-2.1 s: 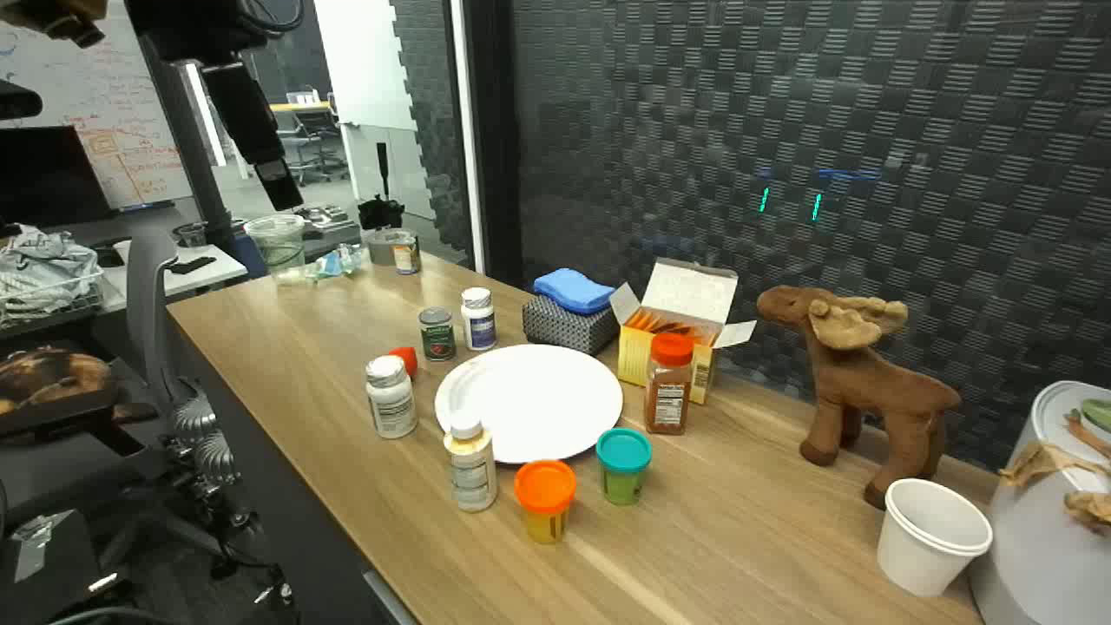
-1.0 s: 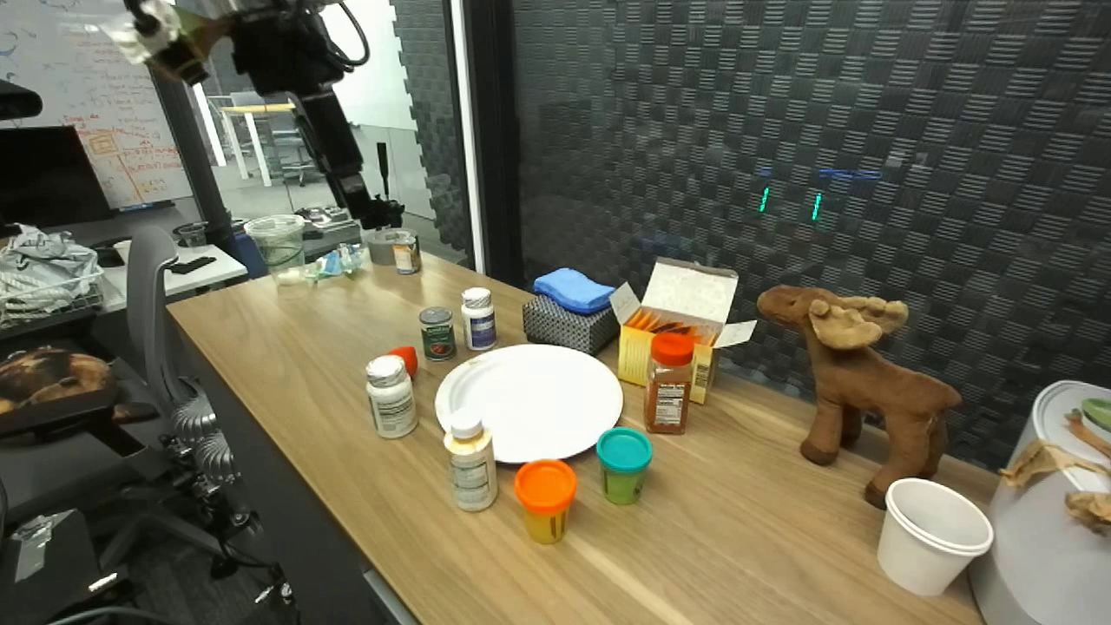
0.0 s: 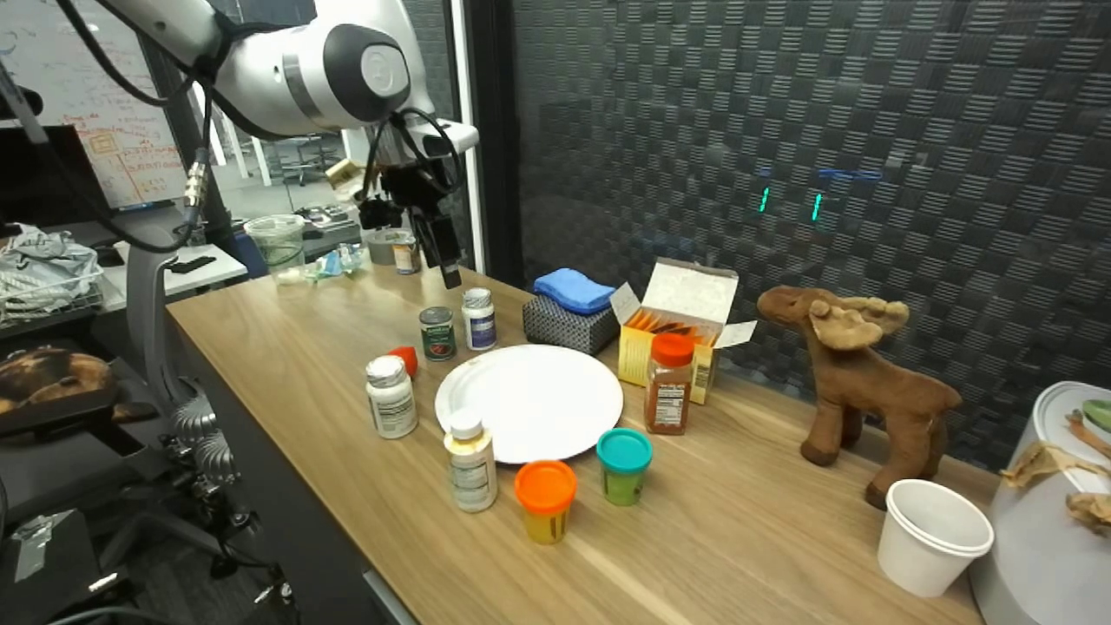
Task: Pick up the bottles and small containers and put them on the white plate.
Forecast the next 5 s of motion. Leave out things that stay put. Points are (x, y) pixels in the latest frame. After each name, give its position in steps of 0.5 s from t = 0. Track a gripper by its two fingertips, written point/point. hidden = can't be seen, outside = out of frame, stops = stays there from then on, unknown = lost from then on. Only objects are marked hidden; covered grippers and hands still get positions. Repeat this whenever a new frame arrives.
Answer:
white bottle with purple label: (479, 319) (479, 319) (479, 319) (479, 319) (486, 317) (504, 309) (523, 302) (532, 322) (541, 341) (547, 354) (547, 354)
gripper: (455, 285)/(437, 267) (478, 275)/(460, 259) (471, 306)/(454, 289) (482, 308)/(465, 292) (486, 306)/(477, 297) (494, 275)/(487, 268) (531, 287)/(526, 276) (550, 339)/(546, 325) (556, 343)/(552, 329) (529, 256)/(523, 240) (440, 242)/(432, 227)

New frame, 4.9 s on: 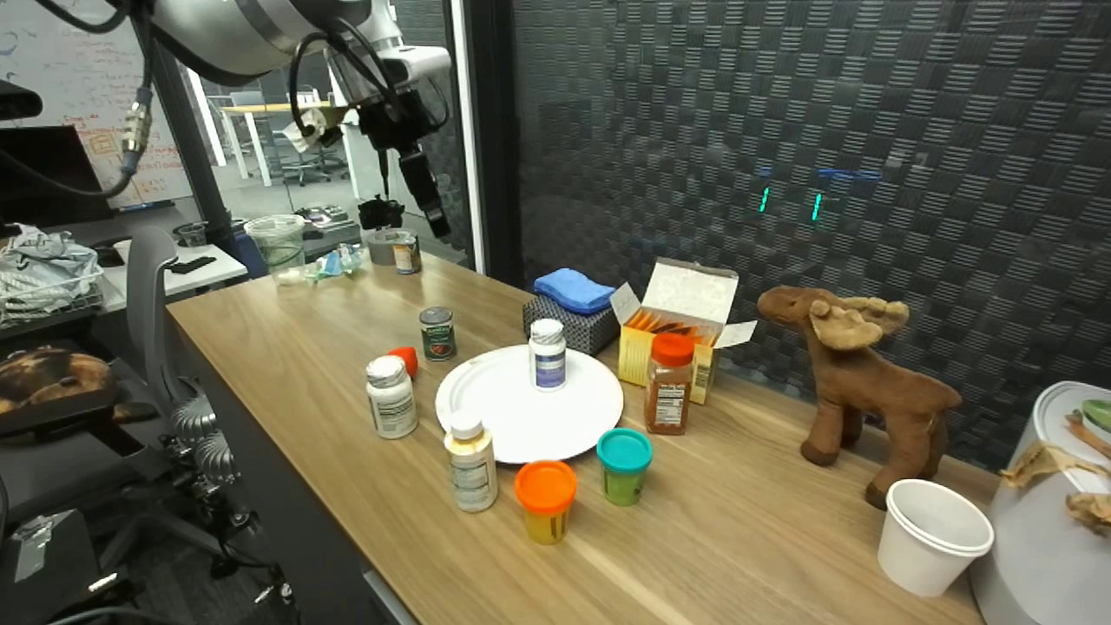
small green can: (437, 333) (437, 333) (437, 333) (437, 333) (443, 333) (475, 312) (485, 336) (492, 354) (497, 360) stops
gripper: (447, 233)/(441, 219) (430, 302)/(416, 285) (446, 312)/(428, 297) (448, 320)/(432, 308) (453, 326)/(444, 319) (484, 305)/(477, 298) (496, 334)/(492, 325) (499, 350)/(496, 340) (506, 349)/(500, 332) (495, 302)/(490, 280) (423, 299)/(421, 276)

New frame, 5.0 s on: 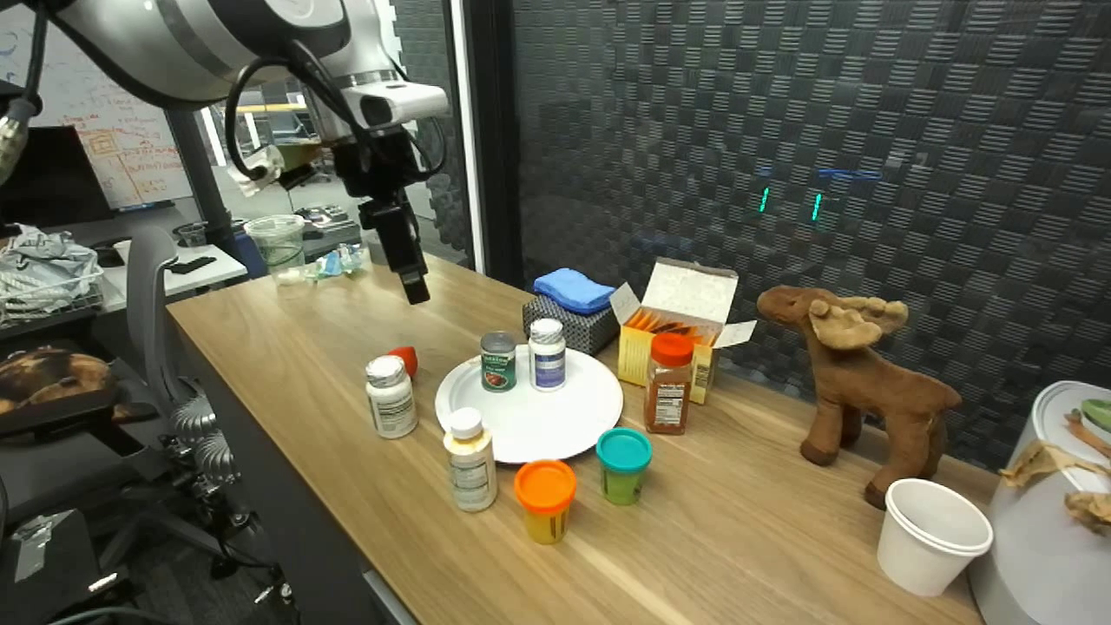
white pill bottle with grey label: (391, 398) (391, 398) (391, 398) (391, 398) (389, 398) (392, 378) (444, 354) (465, 368) stops
gripper: (423, 299)/(421, 276) (388, 345)/(389, 319) (394, 379)/(395, 344) (400, 389)/(398, 351) (390, 387)/(390, 366) (387, 365)/(389, 346) (443, 337)/(443, 319) (469, 356)/(467, 339) (469, 362)/(467, 345) (489, 348)/(485, 314) (569, 329)/(563, 290)

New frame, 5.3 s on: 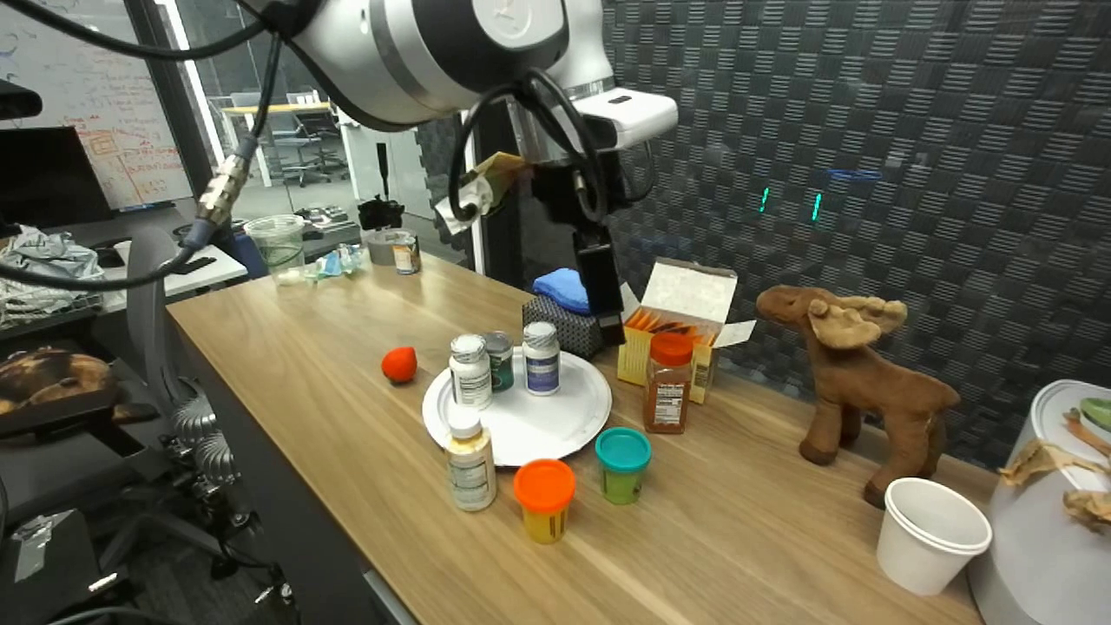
white bottle with purple label: (542, 358) (542, 358) (542, 358) (542, 358) (542, 358) (539, 357) (536, 356) (531, 355) (522, 353) stops
spice bottle with red cap: (668, 384) (668, 384) (668, 384) (668, 379) (627, 324) (584, 328) (541, 342) (504, 354) (491, 362) stops
white paper plate: (517, 404) (517, 404) (517, 404) (517, 404) (517, 404) (517, 404) (517, 404) (514, 404) (497, 403) stops
gripper: (614, 343)/(604, 303) (663, 367)/(648, 325) (671, 371)/(662, 343) (672, 362)/(664, 340) (632, 299)/(625, 281) (549, 302)/(544, 285) (523, 326)/(520, 308) (499, 330)/(497, 311) (487, 341)/(486, 323) (489, 341)/(487, 312) (551, 337)/(547, 301)

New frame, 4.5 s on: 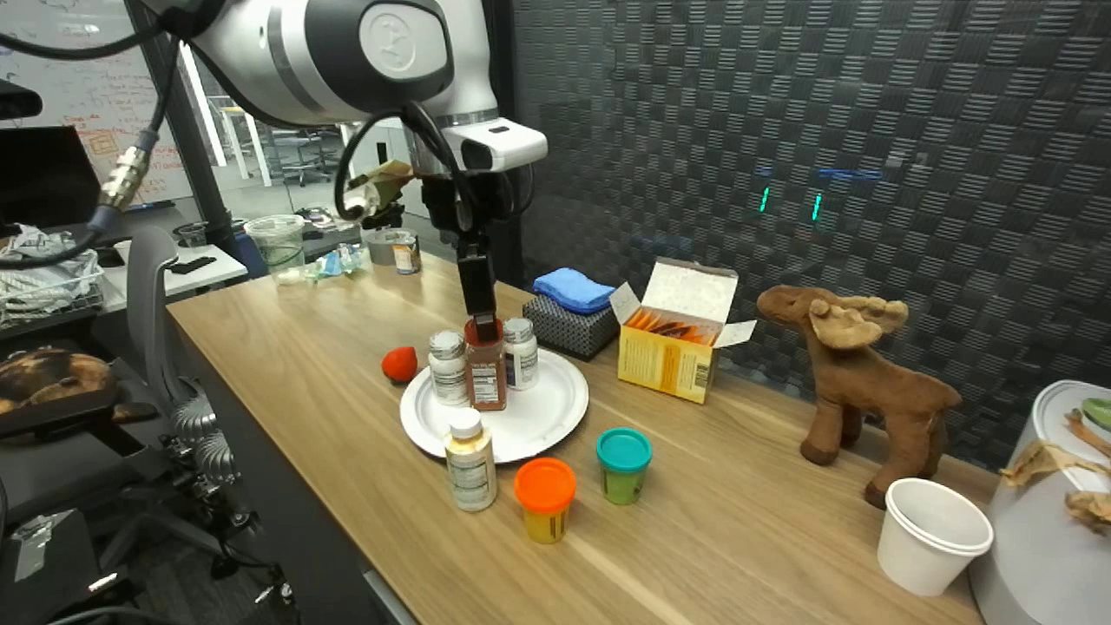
green tub with teal lid: (623, 465) (623, 465) (623, 465) (623, 465) (623, 465) (623, 456) (624, 408) (599, 362) (535, 336) (536, 350) (533, 366)
gripper: (491, 339)/(488, 310) (555, 342)/(551, 304) (569, 431)/(568, 383) (583, 479)/(591, 422) (594, 492)/(611, 430) (603, 487)/(613, 445) (624, 480)/(632, 446) (582, 362)/(588, 338) (521, 348)/(530, 329) (519, 361)/(533, 342) (517, 375)/(536, 356)

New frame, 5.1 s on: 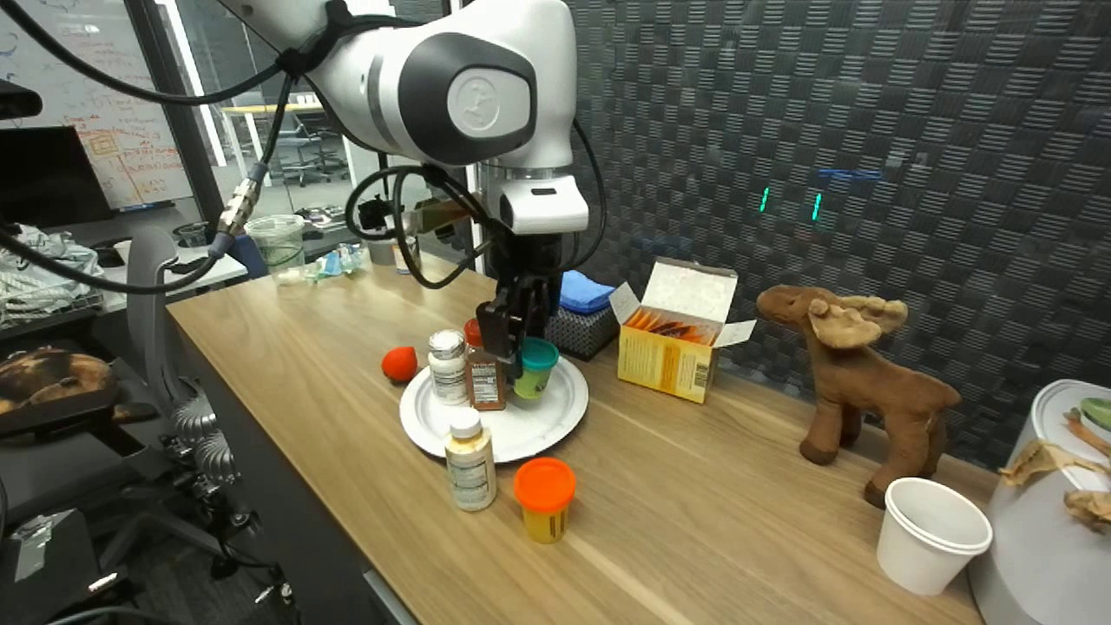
green tub with teal lid: (533, 368) (543, 374) (554, 380) (549, 382) (545, 384) (545, 384) (545, 384) (545, 384) (545, 384) (545, 384) hidden
gripper: (515, 377)/(534, 358) (528, 391)/(547, 372) (535, 390)/(554, 370) (530, 388)/(563, 354) (559, 372)/(598, 332) (538, 353)/(585, 307) (471, 412)/(532, 356) (464, 479)/(534, 412) (483, 494)/(550, 424) (495, 508)/(559, 438) (501, 522)/(565, 452)

